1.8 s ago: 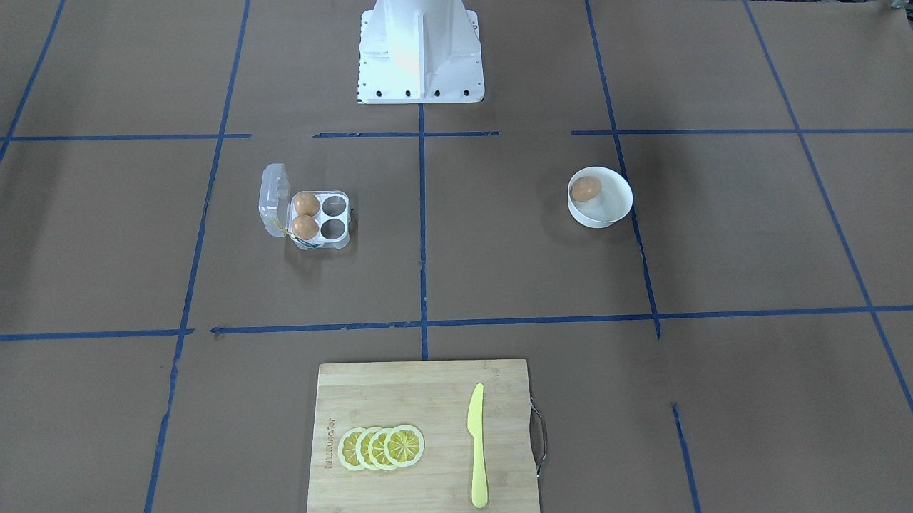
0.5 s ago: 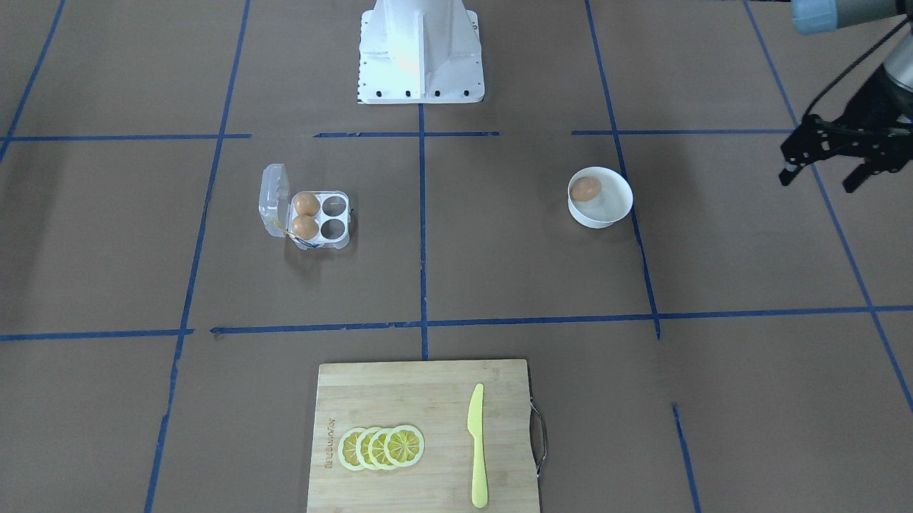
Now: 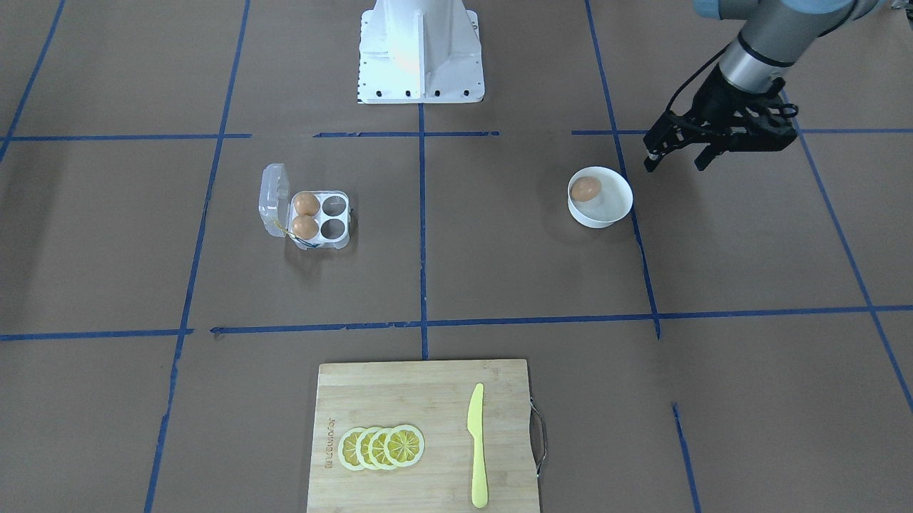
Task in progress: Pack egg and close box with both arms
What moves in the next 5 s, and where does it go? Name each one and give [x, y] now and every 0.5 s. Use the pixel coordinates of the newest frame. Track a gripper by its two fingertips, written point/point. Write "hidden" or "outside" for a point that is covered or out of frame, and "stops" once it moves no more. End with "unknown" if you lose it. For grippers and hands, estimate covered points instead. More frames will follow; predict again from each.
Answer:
brown egg: [585, 188] [585, 188] [585, 188] [585, 188] [585, 188] [586, 188] [586, 185] [586, 182] [570, 182] [545, 183] [520, 183]
robot's left gripper: [699, 169]/[652, 170] [636, 183]/[593, 187] [627, 189]/[587, 194] [622, 190]/[584, 195] [615, 191]/[577, 197] [610, 189]/[573, 194] [605, 185]/[568, 191] [600, 184]/[570, 190] [600, 184]/[572, 190] [620, 191]/[591, 196] [564, 187]/[533, 189]

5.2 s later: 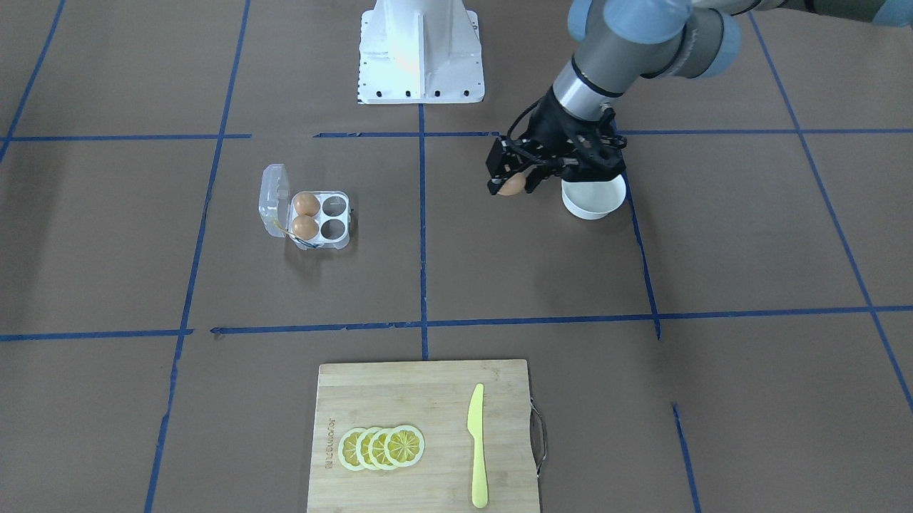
brown egg: [512, 184] [404, 200] [349, 203] [331, 201] stops
robot's left gripper: [521, 190]/[489, 191] [409, 204]/[377, 201] [350, 212]/[318, 207] [341, 208]/[309, 203] [351, 212]/[304, 204] [373, 224]/[323, 219] [448, 211]/[396, 206] [565, 209]/[507, 208] [628, 227]/[568, 227] [653, 235]/[594, 235] [675, 239]/[616, 238]
robot's right gripper: outside outside outside outside outside outside [20, 245]/outside [142, 228]/[130, 230] [237, 203]/[237, 203] [334, 196]/[334, 196] [370, 194]/[344, 200]

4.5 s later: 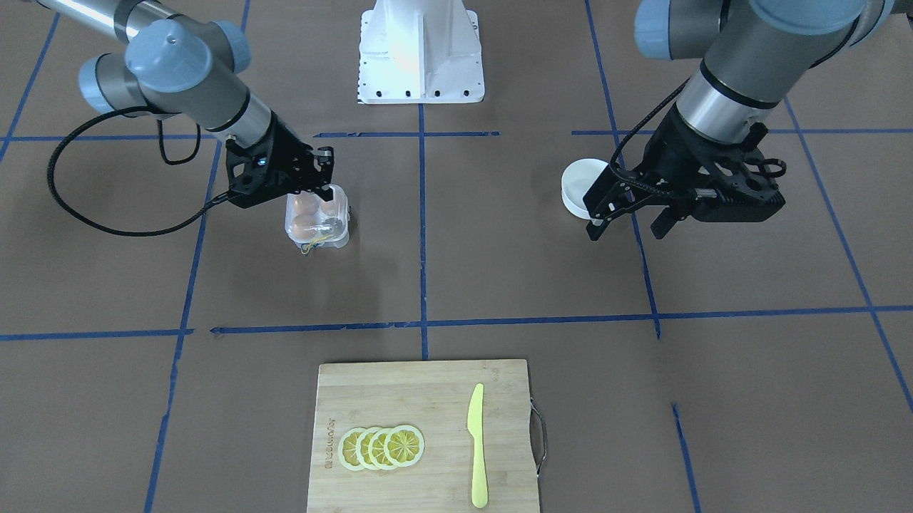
robot's left gripper: [653, 235]/[594, 235] [674, 239]/[615, 238] [787, 250]/[721, 244] outside/[886, 243] outside outside outside outside outside outside outside
robot's right gripper: [333, 197]/[333, 197] [370, 193]/[344, 200] [269, 232]/[209, 236] [98, 238]/[24, 246] outside outside outside outside outside stops

